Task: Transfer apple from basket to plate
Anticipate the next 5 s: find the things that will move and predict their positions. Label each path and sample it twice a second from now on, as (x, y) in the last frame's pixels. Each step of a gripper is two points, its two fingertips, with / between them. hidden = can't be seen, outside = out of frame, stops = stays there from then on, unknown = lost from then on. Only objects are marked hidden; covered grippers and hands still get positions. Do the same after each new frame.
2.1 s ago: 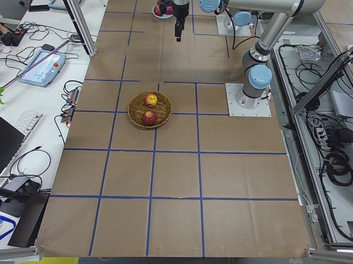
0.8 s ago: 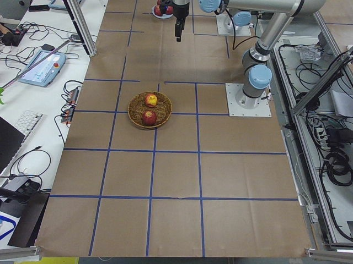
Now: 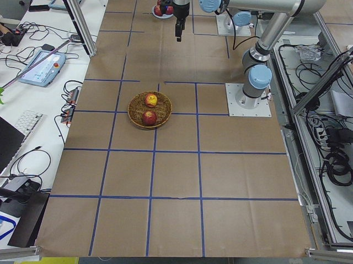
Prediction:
yellow-red apple: (151, 100) (151, 100) (151, 100) (151, 100) (151, 100) (151, 100) (151, 97) (151, 91) (152, 72) (160, 55) (164, 49)
right gripper: (179, 42)/(179, 36) (170, 58)/(169, 52) (160, 73)/(159, 68) (150, 89)/(149, 84) (148, 96)/(148, 90) (147, 101)/(148, 95) (146, 102)/(148, 96) (147, 96)/(148, 90) (150, 76)/(150, 71) (158, 59)/(159, 55) (162, 53)/(162, 48)

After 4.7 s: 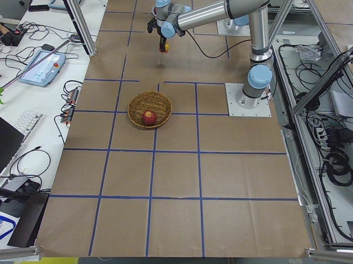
right gripper: (162, 52)/(163, 47) (162, 54)/(162, 49) (161, 54)/(162, 49) (162, 52)/(162, 47) (166, 45)/(166, 40) (170, 37)/(170, 32) (173, 36)/(173, 31) (175, 38)/(175, 33) stops
left gripper: outside outside outside outside outside outside outside outside (159, 41)/(159, 37) (160, 47)/(160, 43) (162, 54)/(162, 49)

